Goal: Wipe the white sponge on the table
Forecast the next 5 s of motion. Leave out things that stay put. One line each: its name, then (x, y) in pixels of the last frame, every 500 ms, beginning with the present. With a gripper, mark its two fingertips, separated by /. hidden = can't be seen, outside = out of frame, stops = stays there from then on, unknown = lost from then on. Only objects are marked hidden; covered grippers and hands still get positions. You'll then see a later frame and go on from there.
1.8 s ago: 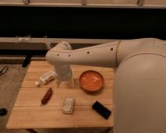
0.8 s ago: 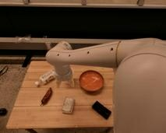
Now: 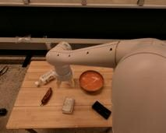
white sponge: (68, 105) (68, 105) (68, 105) (68, 105) (68, 105) (68, 105) (67, 104) (63, 106) (60, 110) (64, 112) (71, 109)
robot's right gripper: (58, 87)/(74, 86) (60, 91)/(75, 88) (61, 98)/(76, 97) (61, 102)/(75, 102) (61, 102)/(75, 103) (66, 102)/(71, 102) (66, 100)/(70, 100) (60, 102)/(64, 102) (57, 107)/(62, 106) (63, 109)/(68, 109) (71, 106)/(75, 107)

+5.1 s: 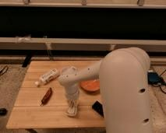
white sponge: (72, 109) (74, 105) (70, 103) (63, 102) (57, 105) (56, 108) (63, 111) (70, 112) (76, 108) (79, 103) (72, 103)
robot's right gripper: (72, 105)/(77, 105) (74, 101)/(78, 102) (70, 99)/(74, 99) (62, 99)/(66, 99) (55, 102)/(60, 101) (54, 106)/(59, 105) (60, 108)/(65, 107) (70, 108)/(74, 108) (77, 104)/(81, 104) (78, 99)/(83, 100) (71, 99)/(75, 99)

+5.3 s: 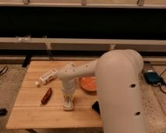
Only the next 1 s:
white sponge: (68, 103) (65, 103) (61, 103)
robot's right gripper: (67, 100)/(71, 100) (59, 101)/(66, 100) (52, 101)/(68, 98)

